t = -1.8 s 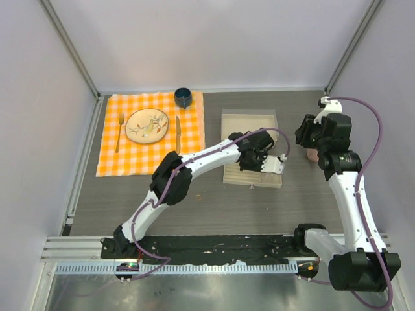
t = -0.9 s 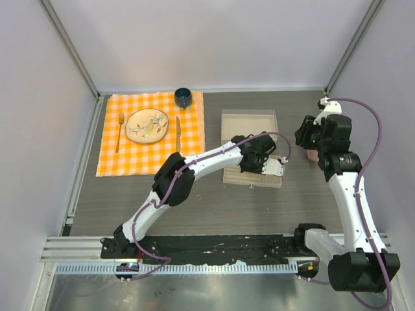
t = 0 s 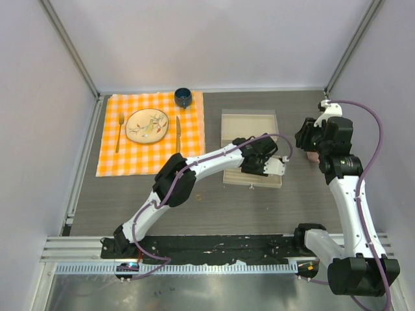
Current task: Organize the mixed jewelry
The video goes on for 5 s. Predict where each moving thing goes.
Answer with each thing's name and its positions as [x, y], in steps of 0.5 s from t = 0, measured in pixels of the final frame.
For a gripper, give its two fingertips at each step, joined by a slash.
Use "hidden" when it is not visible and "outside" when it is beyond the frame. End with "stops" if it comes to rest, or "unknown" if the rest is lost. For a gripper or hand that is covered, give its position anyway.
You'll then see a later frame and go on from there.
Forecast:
left gripper: [248, 172]/[250, 166] [246, 172]/[248, 164] [207, 188]/[206, 182] [193, 199]/[191, 193] [198, 199]/[195, 194] [199, 201]/[196, 194] [199, 201]/[196, 194] [199, 201]/[196, 195] stops
right gripper: [295, 135]/[297, 146] [297, 135]/[298, 146] [290, 137]/[293, 147] [285, 138]/[289, 147] stops

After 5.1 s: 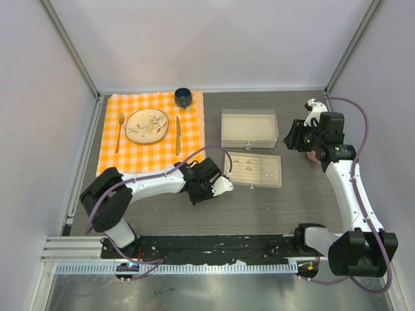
left gripper: [196, 201]/[195, 198] [213, 182]/[213, 180] [225, 167]/[226, 165] [225, 159]/[226, 157] [224, 161]/[225, 159] [224, 162]/[224, 160] [223, 163]/[224, 161] [223, 163]/[224, 161] [223, 163]/[224, 161] [222, 163]/[223, 161] [221, 160]/[221, 156]
right gripper: [283, 141]/[288, 149] [269, 141]/[281, 150] [262, 139]/[257, 146] [239, 149]/[237, 161] [232, 144]/[231, 158] [226, 148]/[227, 161] [228, 152]/[229, 164] [227, 154]/[229, 166] [224, 155]/[226, 166] [223, 159]/[224, 166] [224, 162]/[225, 165]

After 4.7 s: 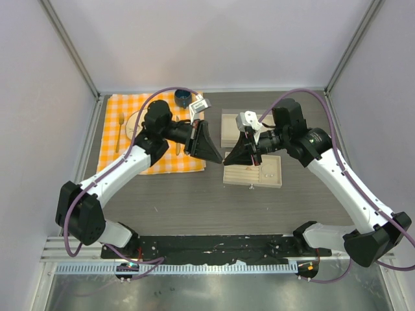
left gripper: [222, 163]/[222, 161] [220, 158]/[220, 153] [217, 161]/[218, 156] [216, 166]/[216, 161] [217, 167]/[216, 160] [218, 166]/[217, 159] stops

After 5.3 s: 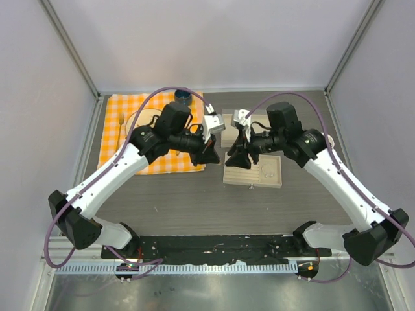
small gold ring: [220, 163] hidden hidden hidden hidden hidden hidden hidden hidden hidden [236, 168]
left gripper: [219, 163]/[219, 161] [223, 161]/[223, 159] [229, 165]/[229, 163] [232, 166]/[232, 164] [233, 167]/[233, 165] [234, 169]/[234, 167] [234, 169]/[234, 167] [235, 170]/[235, 166] [234, 170]/[234, 164] [227, 171]/[238, 162] [218, 169]/[241, 155]
right gripper: [228, 154]/[226, 165] [251, 143]/[265, 155] [264, 144]/[275, 155] [272, 143]/[282, 154] [278, 142]/[287, 153] [279, 143]/[288, 154] [279, 143]/[288, 154] [278, 145]/[288, 156] [280, 147]/[289, 158] [281, 156]/[289, 165] [276, 164]/[285, 175]

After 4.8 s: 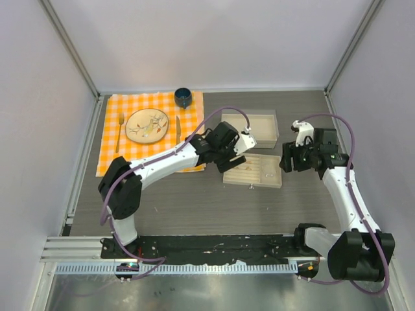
beige jewelry drawer tray: [252, 170] [252, 170] [252, 170] [252, 170] [252, 170] [252, 170] [252, 169] [248, 169] [246, 164] [247, 162] [248, 158]
left gripper: [221, 172]/[245, 160] [214, 164]/[233, 146] [208, 157]/[226, 137] [200, 152]/[215, 130] [199, 151]/[215, 129] [199, 149]/[214, 127] [202, 132]/[216, 109] [211, 122]/[222, 99] [223, 116]/[226, 94] [232, 101]/[226, 81] [237, 108]/[228, 88]
right gripper: [279, 165]/[286, 172] [270, 162]/[283, 180] [255, 171]/[275, 187] [248, 177]/[270, 189] [247, 180]/[267, 189] [245, 182]/[262, 188] [248, 184]/[257, 187] [245, 186]/[251, 187] [243, 183]/[248, 185] [244, 182]/[249, 184] [245, 179]/[250, 179]

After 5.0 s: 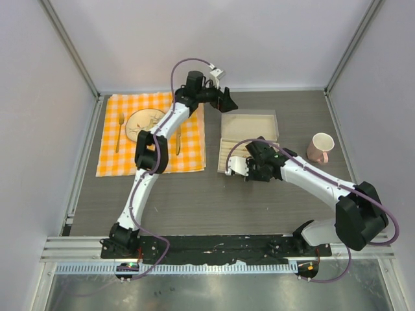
beige jewelry drawer tray: [248, 158] [248, 158] [248, 155] [249, 154] [249, 154] [250, 153] [251, 152] [251, 151] stops
left gripper: [237, 108]/[228, 88] [239, 109]/[228, 89] [240, 110]/[229, 90] [240, 112]/[230, 92] [241, 114]/[231, 94] [242, 114]/[231, 94] [243, 114]/[232, 94] [244, 116]/[233, 96] stops
right gripper: [245, 179]/[250, 179] [245, 178]/[250, 179] [246, 176]/[251, 176] [247, 174]/[252, 174] [248, 172]/[253, 172] [249, 171]/[254, 171] [250, 170]/[255, 170] [249, 168]/[254, 168] stops

